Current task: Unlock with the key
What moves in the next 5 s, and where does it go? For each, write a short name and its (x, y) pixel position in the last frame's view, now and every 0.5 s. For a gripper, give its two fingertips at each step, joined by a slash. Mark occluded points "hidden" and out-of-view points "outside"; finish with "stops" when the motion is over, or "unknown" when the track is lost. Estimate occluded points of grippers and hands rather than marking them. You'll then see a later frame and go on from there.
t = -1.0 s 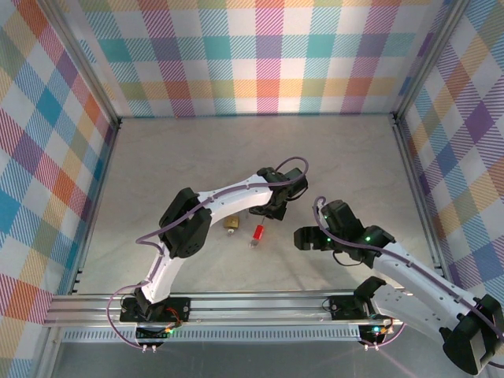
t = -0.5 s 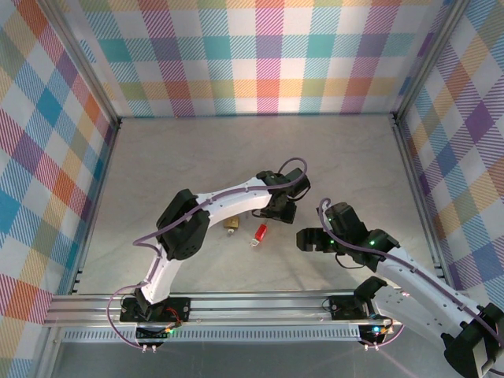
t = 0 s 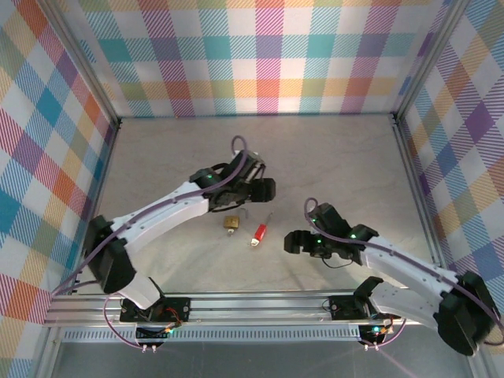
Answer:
red padlock with key: (261, 232) (261, 232) (261, 232) (269, 239) (271, 238) (274, 238) (277, 239) (279, 235) (273, 218) (268, 218) (267, 219)
robot's left gripper: (249, 189)/(270, 189) (214, 195)/(237, 194) (204, 202)/(228, 201) (210, 204)/(232, 203) (252, 209)/(268, 204) (270, 211)/(280, 203) (284, 212)/(284, 212) (288, 211)/(289, 211) (277, 202)/(287, 198) (249, 177)/(268, 167) (234, 169)/(257, 158)
robot's right gripper: (286, 246)/(306, 249) (258, 227)/(276, 231) (252, 230)/(265, 233) (266, 239)/(271, 240) (278, 231)/(281, 230) (275, 241)/(277, 240) (275, 242)/(277, 242) (277, 238)/(280, 239) (270, 221)/(273, 223) (265, 221)/(267, 222) (262, 219)/(267, 222)

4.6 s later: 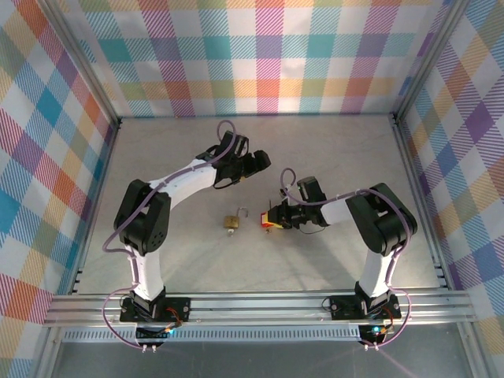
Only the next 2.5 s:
robot's left gripper: (247, 174)/(267, 164) (230, 167)/(253, 156) (209, 170)/(235, 160) (190, 187)/(217, 180) (162, 200)/(192, 199) (161, 196)/(188, 195)
robot's right gripper: (264, 221)/(267, 222) (261, 218)/(268, 222) (266, 217)/(280, 224) (297, 206)/(322, 207) (344, 198)/(373, 202) (335, 191)/(362, 192)

